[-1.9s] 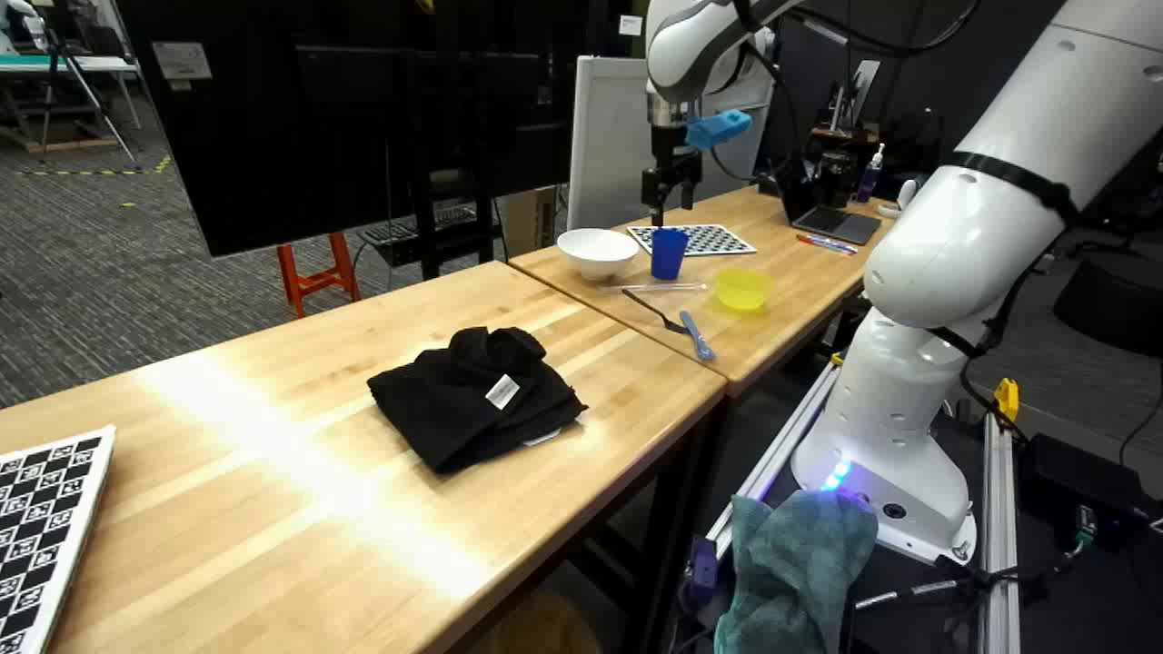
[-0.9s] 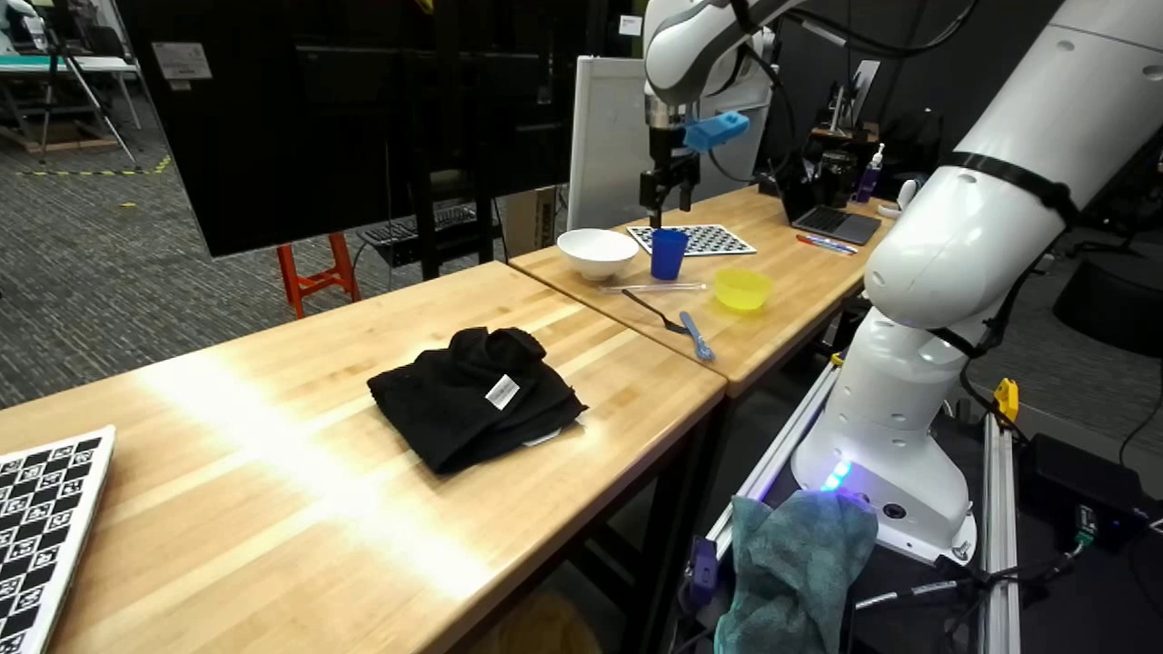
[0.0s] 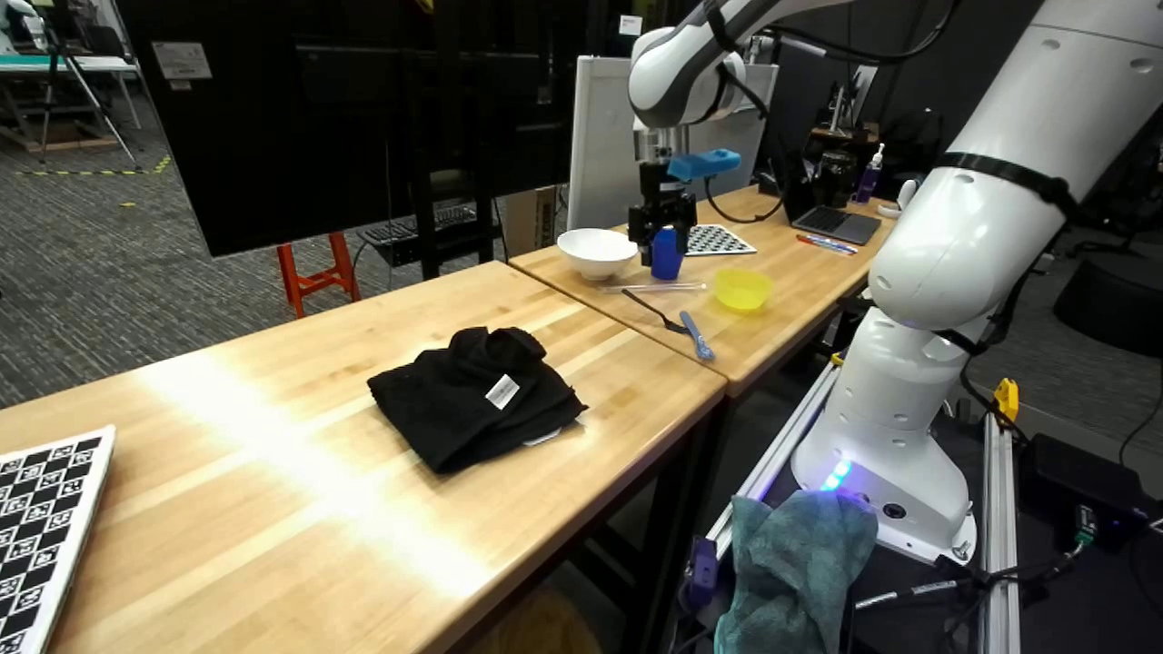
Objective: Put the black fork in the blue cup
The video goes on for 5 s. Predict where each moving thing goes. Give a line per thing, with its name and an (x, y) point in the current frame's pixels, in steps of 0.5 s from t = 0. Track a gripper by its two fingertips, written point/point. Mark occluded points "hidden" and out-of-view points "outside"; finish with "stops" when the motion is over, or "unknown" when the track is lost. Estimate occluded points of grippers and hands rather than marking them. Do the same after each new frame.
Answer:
black fork: (658, 312) (658, 312) (658, 312) (658, 312) (658, 312) (658, 312) (658, 313) (660, 318) (661, 312) (672, 273) (669, 242)
gripper: (680, 254)/(649, 265) (671, 269)/(637, 280) (661, 282)/(628, 293) (662, 291)/(631, 303) (644, 295)/(617, 308) (630, 303)/(605, 316) (629, 305)/(615, 312) (632, 310)/(628, 312) (632, 305)/(627, 307) (640, 264)/(635, 267) (660, 203)/(654, 207)

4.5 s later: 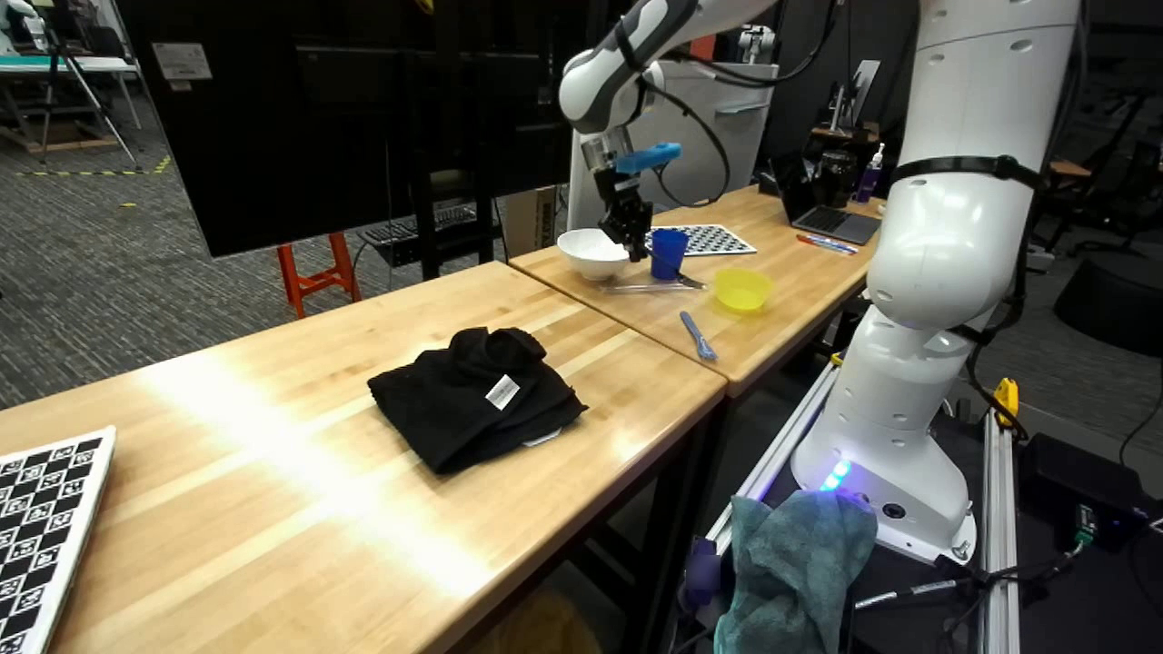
black fork: (672, 271) (669, 240) (665, 209) (664, 190) (673, 190) (679, 193) (668, 196) (650, 206) (648, 213) (646, 219) (645, 225)
gripper: (642, 260)/(637, 263) (660, 200)/(655, 204) (646, 176)/(641, 180) (636, 168)/(630, 172) (651, 166)/(646, 170) (658, 171)/(653, 175) (647, 175)/(642, 179) (630, 186)/(626, 190) (625, 188)/(620, 192) (624, 195)/(619, 199) (624, 199)/(619, 202)

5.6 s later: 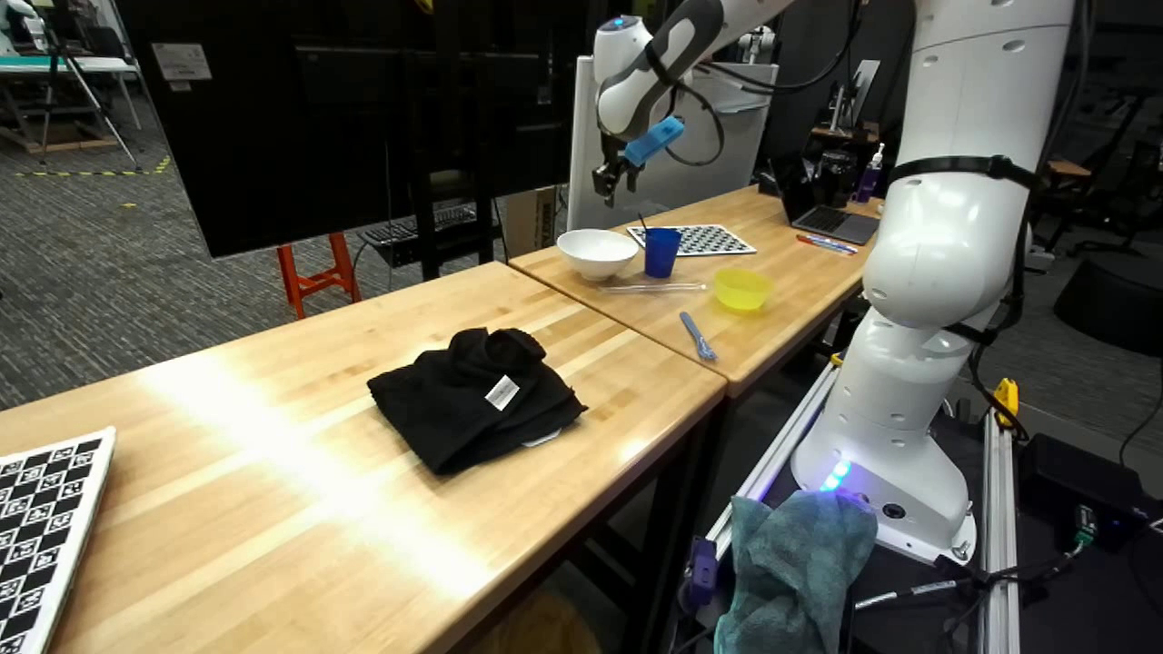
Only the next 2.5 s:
gripper: (630, 189)/(611, 204) (628, 190)/(604, 207) (622, 186)/(598, 202) (566, 202)/(535, 215) (523, 256)/(481, 269) (525, 278)/(479, 293)

